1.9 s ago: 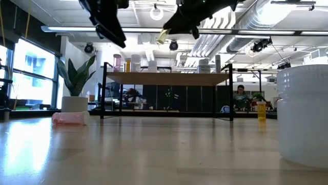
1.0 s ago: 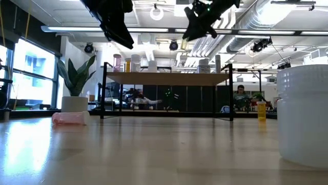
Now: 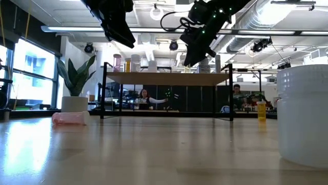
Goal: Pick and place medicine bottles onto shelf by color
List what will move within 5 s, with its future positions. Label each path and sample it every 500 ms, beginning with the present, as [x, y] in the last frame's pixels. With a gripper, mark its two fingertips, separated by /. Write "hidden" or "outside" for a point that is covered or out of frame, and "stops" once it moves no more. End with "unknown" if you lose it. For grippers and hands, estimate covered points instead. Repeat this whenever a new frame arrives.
pink translucent bottle: [70, 118] [70, 118] [70, 118] [70, 118] [70, 118] [70, 118] [71, 118] [71, 118] [72, 117] [98, 95] [127, 68]
robot's left gripper: [133, 47]/[134, 43] [133, 47]/[134, 43] [133, 48]/[134, 43] [122, 55]/[123, 49] [96, 60]/[90, 54] [80, 86]/[71, 82] [75, 107]/[65, 105] [70, 124]/[60, 125] [68, 124]/[64, 124] [98, 98]/[96, 96] [127, 76]/[125, 74]
robot's right gripper: [185, 66]/[188, 67] [185, 68]/[188, 69] [182, 63]/[187, 65] [179, 50]/[185, 53] [182, 36]/[187, 39] [184, 34]/[189, 36] [184, 34]/[189, 36] [184, 34]/[189, 36] [184, 34]/[189, 36] [181, 29]/[185, 33] [177, 20]/[180, 28]

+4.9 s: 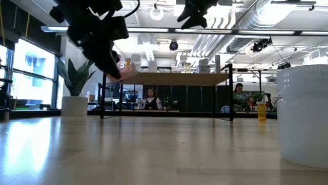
pink translucent bottle: [123, 73] [144, 45] [165, 17] [165, 9] [165, 5] [165, 4] [166, 12] [168, 22] [170, 38] [172, 56] [174, 69]
robot's left gripper: [121, 81]/[119, 79] [155, 47]/[155, 45] [166, 25]/[167, 21] [168, 13]/[169, 10] [168, 7]/[170, 4] [168, 8]/[170, 4] [166, 14]/[169, 7] [152, 23]/[157, 17] [146, 30]/[152, 25] [145, 31]/[151, 27] [145, 32]/[151, 28]
robot's right gripper: [178, 22]/[181, 29] [175, 10]/[175, 19] outside/[170, 10] outside/[166, 2] outside/[164, 2] outside outside/[165, 3] [169, 14]/[171, 17] [167, 33]/[170, 35] [168, 59]/[170, 61] [170, 67]/[173, 68]

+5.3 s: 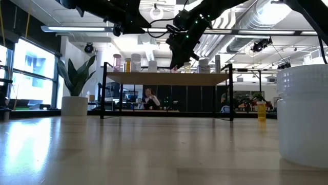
robot's left gripper: [145, 32]/[151, 28] [145, 32]/[151, 28] [143, 34]/[149, 30] [130, 34]/[135, 30] [125, 39]/[129, 36] stops
robot's right gripper: [171, 69]/[174, 70] [171, 69]/[175, 71] [172, 63]/[177, 66] [179, 44]/[184, 47] [203, 40]/[209, 41] [231, 40]/[238, 38] [248, 50]/[258, 50] [256, 71]/[268, 72] [252, 85]/[267, 88] [253, 92]/[268, 95] [253, 97]/[268, 100]

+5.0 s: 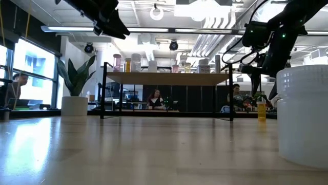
amber pill bottle with white cap: [261, 111] [261, 111] [262, 111] [262, 110] [261, 105] [259, 100] [251, 85] [232, 54] [212, 24] [198, 39] [196, 59]
robot's right gripper: [253, 97]/[268, 100] [253, 99]/[268, 103] [255, 101]/[269, 104] [255, 108]/[268, 110] [258, 108]/[265, 110] [256, 106]/[263, 107] [250, 84]/[257, 84] [232, 42]/[237, 43] [210, 21]/[214, 24] [193, 37]/[198, 40] [193, 57]/[197, 58]

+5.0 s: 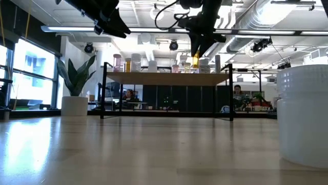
amber pill bottle with white cap: [196, 59] [199, 64] [201, 65] stops
robot's left gripper: [126, 37]/[130, 34] [126, 37]/[130, 34] [126, 37]/[130, 34] [126, 37]/[130, 34] [126, 37]/[130, 34] [126, 37]/[130, 34] [124, 41]/[127, 37] [105, 47]/[105, 37] [53, 39]/[58, 18] outside outside
robot's right gripper: [193, 57]/[197, 58] [194, 62]/[199, 63] [198, 63]/[202, 64] [199, 63]/[204, 64] [200, 63]/[205, 64] [196, 59]/[203, 60] [190, 45]/[196, 47] [190, 36]/[195, 40] [196, 35]/[201, 38] [197, 34]/[202, 37] [194, 29]/[201, 33]

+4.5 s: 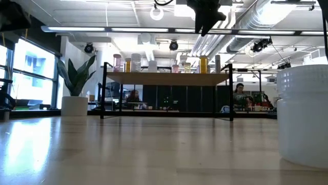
robot's left gripper: outside outside outside outside outside outside outside [30, 24]/[2, 22] [97, 9]/[89, 16] outside/[128, 3] outside
robot's right gripper: [197, 34]/[202, 37] [194, 29]/[201, 33] [192, 22]/[200, 27] [191, 18]/[200, 23] [191, 15]/[200, 20] outside/[201, 7] outside outside outside outside outside

